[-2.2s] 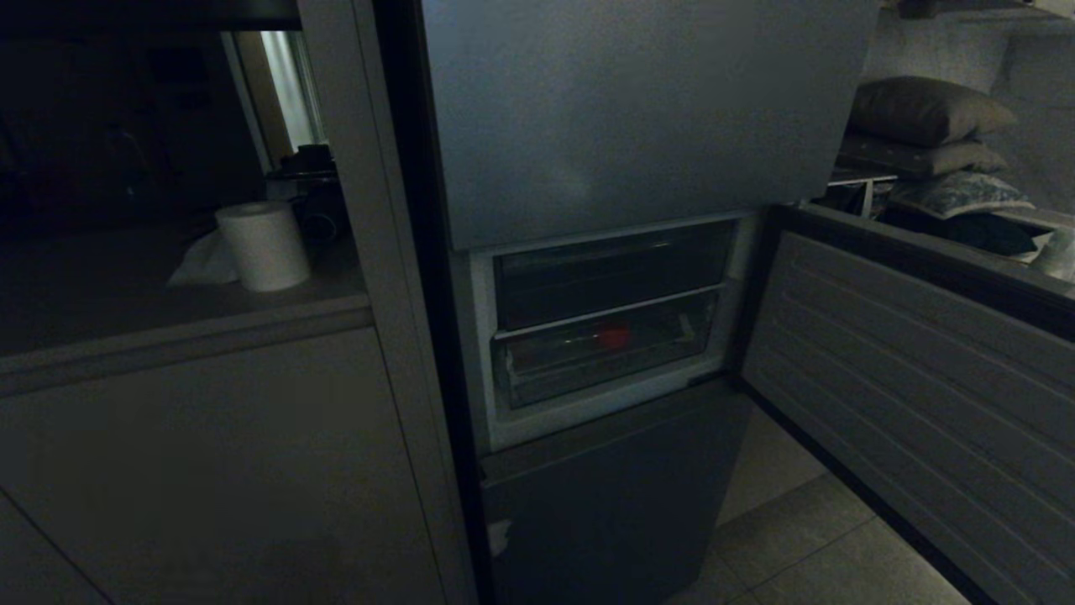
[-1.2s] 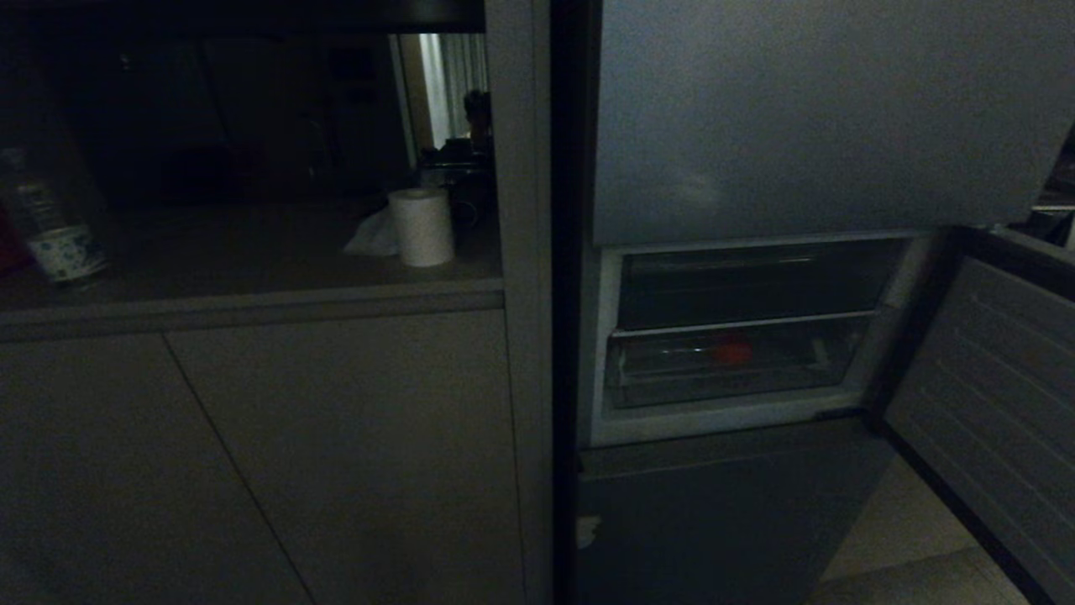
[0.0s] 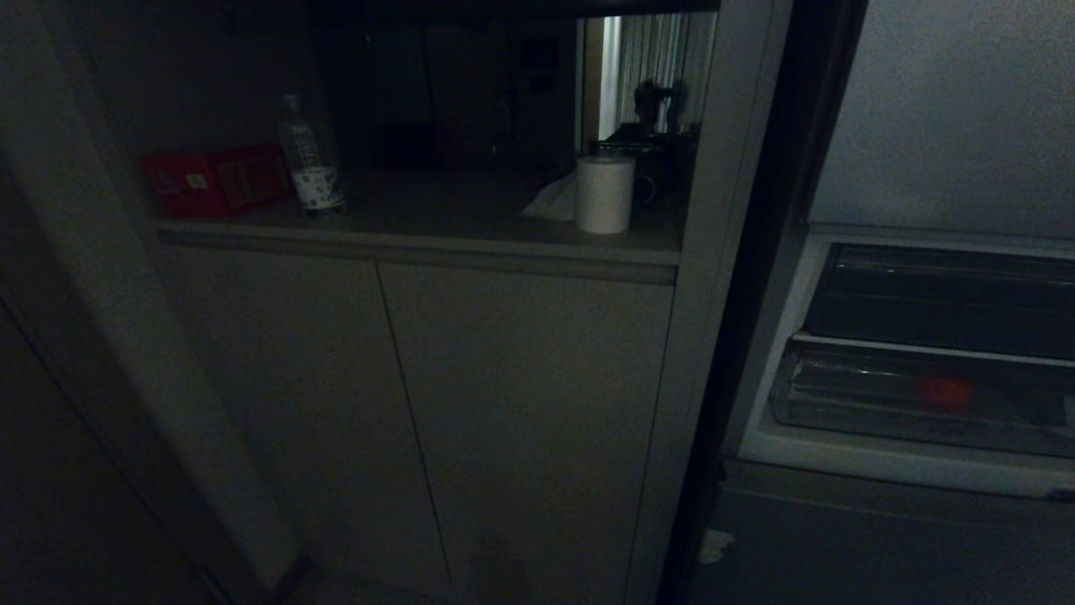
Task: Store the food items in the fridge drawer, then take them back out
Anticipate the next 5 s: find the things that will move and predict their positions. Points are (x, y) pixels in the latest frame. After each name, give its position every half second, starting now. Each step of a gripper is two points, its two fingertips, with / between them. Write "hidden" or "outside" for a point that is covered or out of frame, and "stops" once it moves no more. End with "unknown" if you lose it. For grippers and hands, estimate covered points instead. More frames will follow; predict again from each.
clear plastic fridge drawer: (937, 398) (953, 354) (960, 332) (964, 321) stops
orange-red food item: (946, 392) (966, 354) (977, 336) (983, 328) (983, 328) (983, 328) hidden hidden hidden hidden hidden
robot's right gripper: outside outside outside outside (878, 397)/(929, 388) (807, 322)/(878, 319) (796, 307)/(874, 307) (796, 301)/(877, 302) stops

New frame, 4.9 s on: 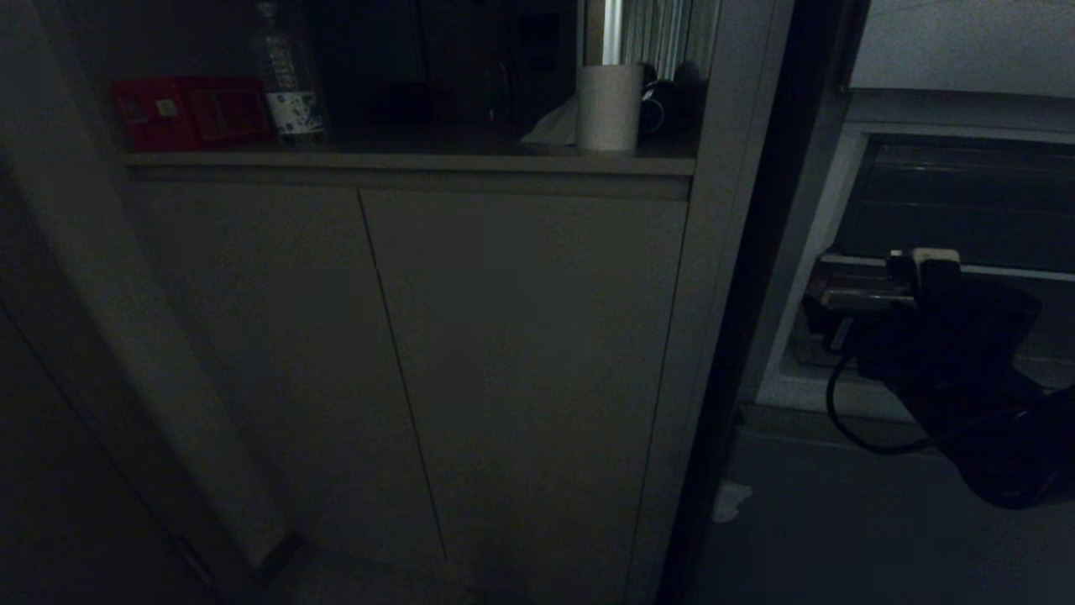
clear plastic fridge drawer: (964, 321) (964, 321) (964, 321) (968, 329) (974, 340) (976, 344) (976, 344) (976, 344) (976, 344) (976, 344) (986, 361)
pinkish-red food item: (825, 291) (825, 291) (825, 291) (828, 296) (834, 305) (836, 309) (836, 309) (836, 309) (836, 309) (836, 309) (855, 328)
orange-red food item: hidden hidden (983, 328) hidden (1028, 363) hidden hidden hidden hidden (1028, 363) (1048, 383)
robot's right gripper: (799, 293)/(882, 298) (800, 291)/(852, 294) (805, 290)/(808, 290) (824, 305)/(827, 305) (850, 350)/(853, 350) (854, 376)/(875, 377) (881, 354)/(952, 360) (986, 312)/(1023, 316) (936, 295)/(939, 295) (918, 283)/(920, 284) (942, 318)/(944, 318)

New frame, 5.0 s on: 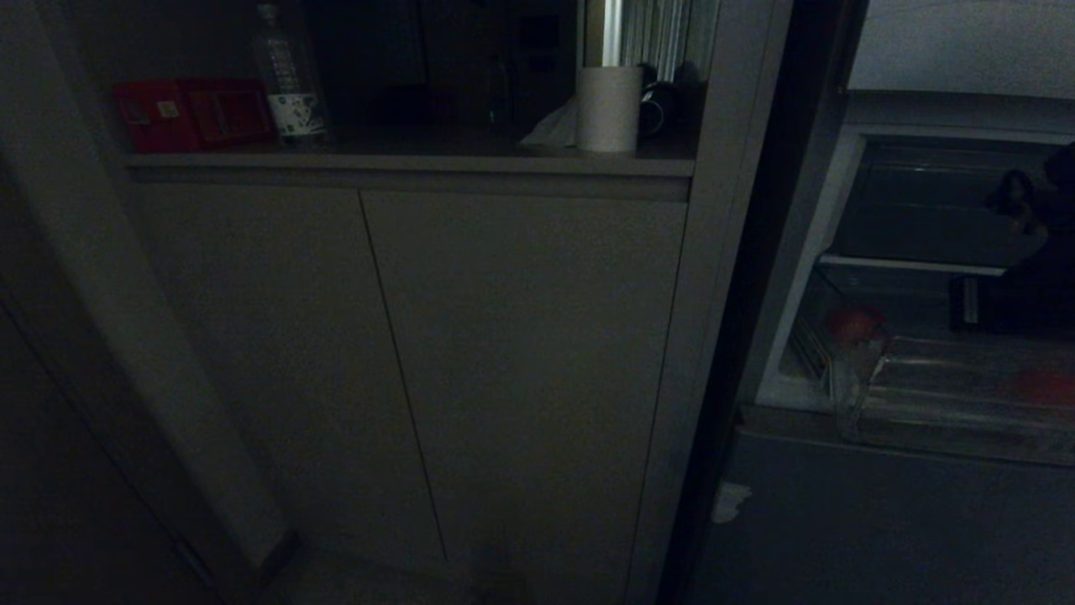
clear plastic fridge drawer: (986, 361) (1002, 389) (1008, 398) (1014, 408) stops
pinkish-red food item: (855, 328) (882, 359) (892, 370) (901, 382) (902, 383) (902, 383) (899, 383) (898, 382) (972, 390) (1045, 398) (1050, 398)
orange-red food item: (1048, 383) (1073, 432) hidden hidden hidden hidden hidden hidden hidden hidden hidden
robot's right gripper: (942, 318)/(944, 318) (984, 336)/(986, 336) (1050, 380)/(1053, 380) (1020, 349)/(1023, 350) (906, 359)/(961, 371) (859, 361)/(931, 383) (844, 371)/(923, 395) (862, 385)/(905, 398) (918, 368)/(921, 369) (931, 356)/(956, 364) (949, 331)/(1027, 348)

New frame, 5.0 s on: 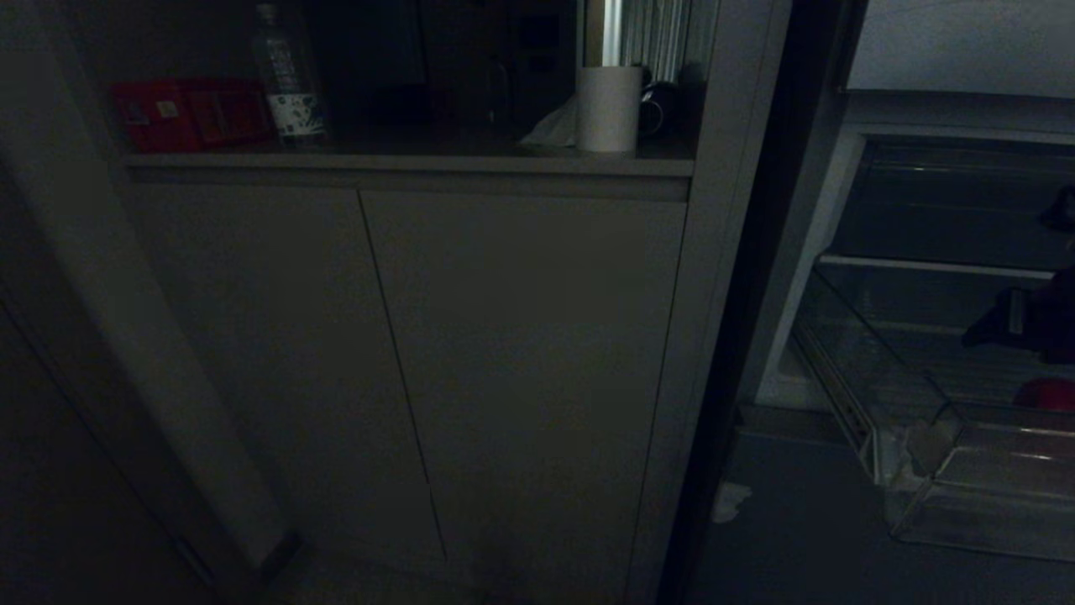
pinkish-red food item: (1050, 398) (1050, 398) (1050, 398) (1050, 398) (1051, 398) (1061, 378) hidden hidden hidden hidden hidden
robot's right gripper: (949, 331)/(1027, 348) (964, 340)/(1066, 363) (979, 372)/outside (974, 388)/outside (990, 393)/(1066, 411) (1016, 342)/outside outside outside outside outside outside

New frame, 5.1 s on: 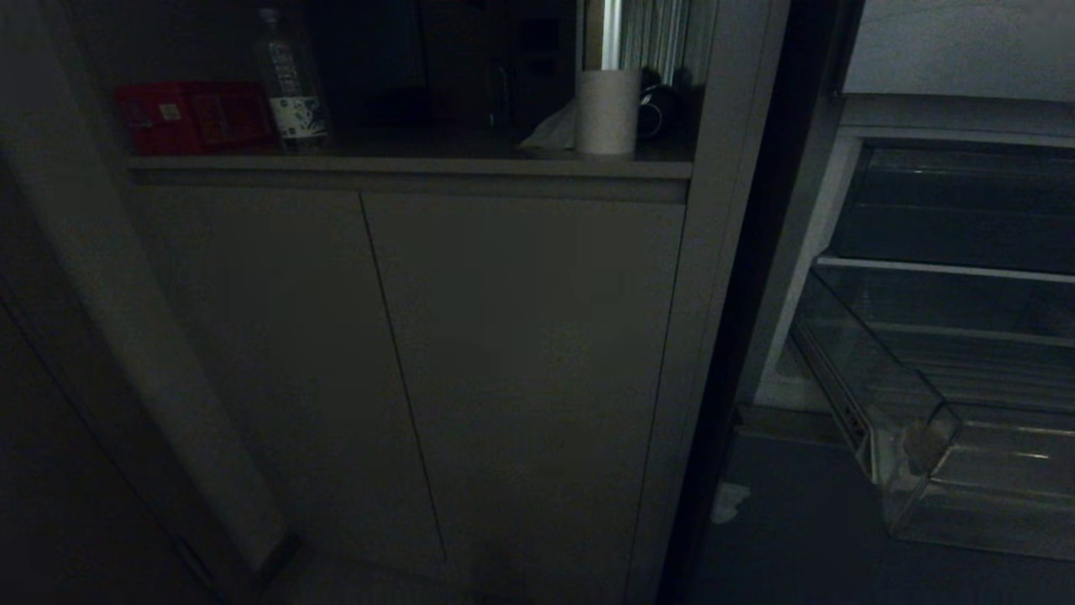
clear plastic fridge drawer: (1014, 408) (968, 393) (870, 368) (714, 339) (567, 334) (443, 341) (385, 361) (393, 393) (398, 415) (399, 423) (400, 432)
orange-red food item: hidden hidden (957, 398) (771, 347) (629, 326) (514, 324) (460, 337) (467, 364) (472, 383) (473, 391) (473, 399)

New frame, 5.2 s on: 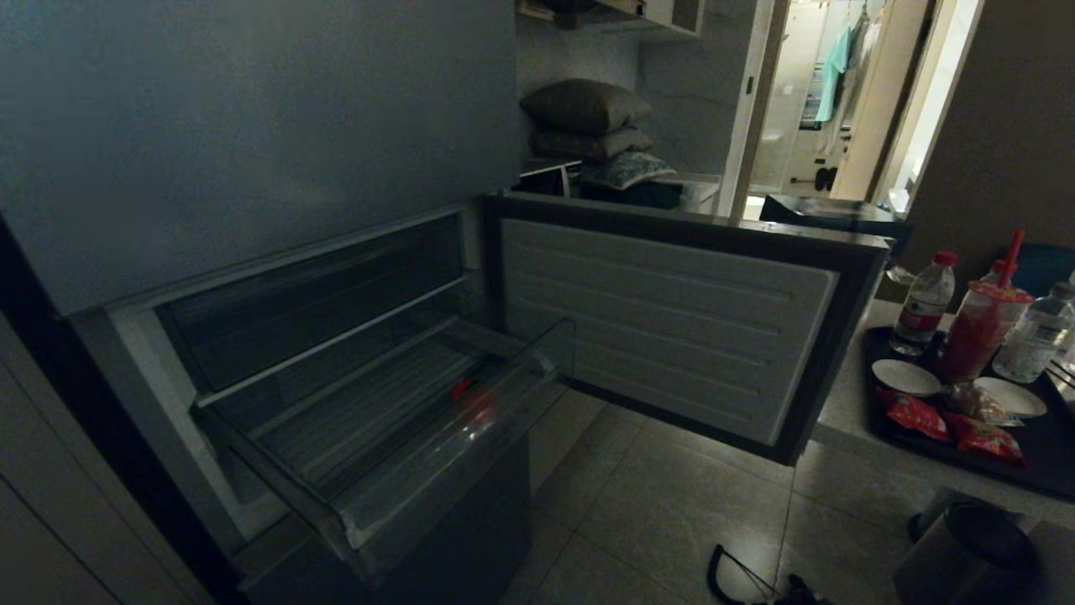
pinkish-red food item: hidden hidden hidden hidden hidden (1058, 387) (1045, 387) (1029, 387) (1022, 388) stops
robot's right gripper: outside outside outside outside (1051, 344)/outside (1028, 348)/outside (1012, 354)/(1057, 368) (994, 358)/(1038, 371) (985, 359)/(1034, 375) (981, 355)/(1042, 375) (992, 361)/(1061, 384)

